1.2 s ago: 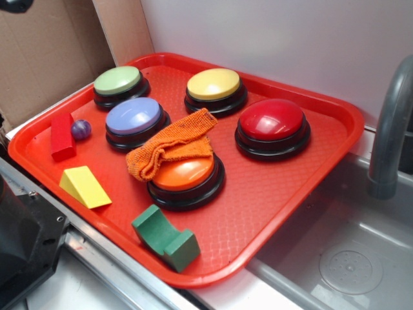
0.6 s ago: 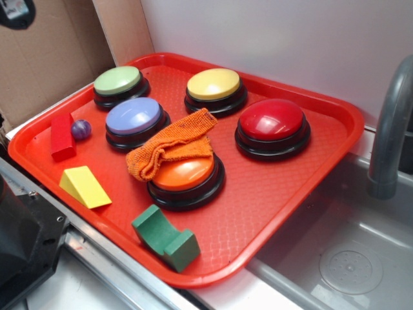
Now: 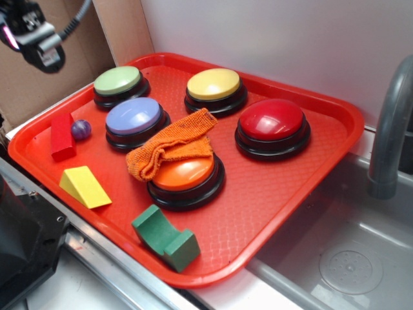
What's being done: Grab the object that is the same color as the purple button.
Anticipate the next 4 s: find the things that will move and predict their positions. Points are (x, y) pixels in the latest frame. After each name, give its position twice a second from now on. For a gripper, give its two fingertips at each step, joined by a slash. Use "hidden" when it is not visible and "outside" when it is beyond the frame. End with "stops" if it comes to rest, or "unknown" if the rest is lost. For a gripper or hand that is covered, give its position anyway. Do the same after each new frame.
robot's right gripper: (30, 49)/(55, 64) (53, 74)/(76, 92) (72, 93)/(87, 113) (82, 111)/(93, 132) (84, 117)/(92, 139) (82, 127)/(89, 144) (81, 122)/(89, 134) (78, 100)/(91, 109) (95, 93)/(109, 103)

